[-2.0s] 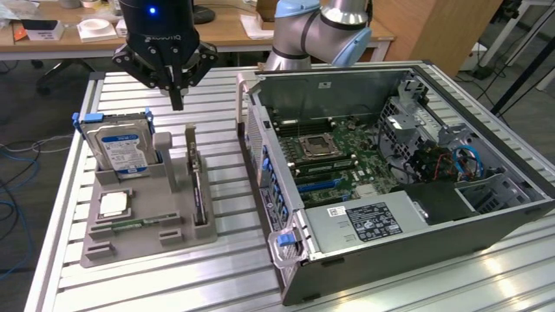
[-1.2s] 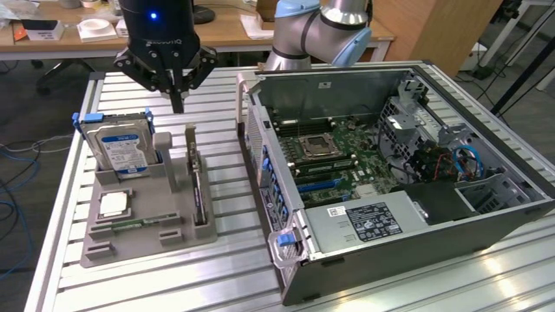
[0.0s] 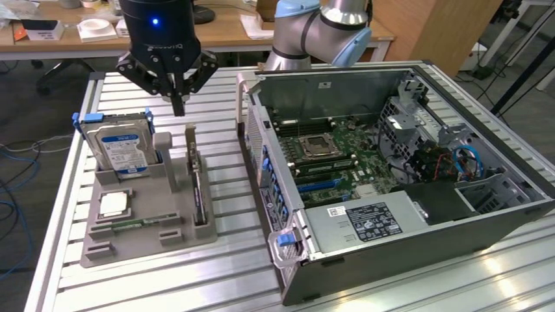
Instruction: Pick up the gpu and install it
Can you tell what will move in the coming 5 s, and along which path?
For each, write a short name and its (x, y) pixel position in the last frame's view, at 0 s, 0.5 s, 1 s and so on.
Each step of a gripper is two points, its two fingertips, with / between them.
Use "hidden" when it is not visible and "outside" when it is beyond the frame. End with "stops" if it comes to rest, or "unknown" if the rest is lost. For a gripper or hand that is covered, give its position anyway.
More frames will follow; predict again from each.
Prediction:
gripper: (180, 114)/(180, 114) (180, 116)/(180, 116) (181, 117)/(180, 117) (181, 118)/(181, 118) (182, 120)/(181, 120) (182, 121)/(182, 121) (183, 123)/(182, 123) (183, 124)/(183, 124) (183, 126)/(183, 126) stops

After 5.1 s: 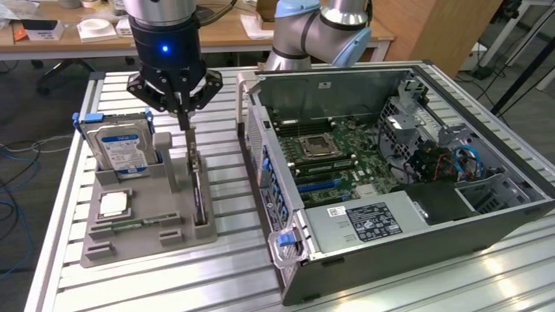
gripper: (185, 128)/(185, 128) (186, 128)/(185, 128) (188, 129)/(188, 129) (192, 129)/(191, 129) (195, 129)/(194, 129) (197, 130)/(197, 130) (199, 130)/(199, 130) (201, 131)/(201, 131) (203, 131)/(203, 131) stops

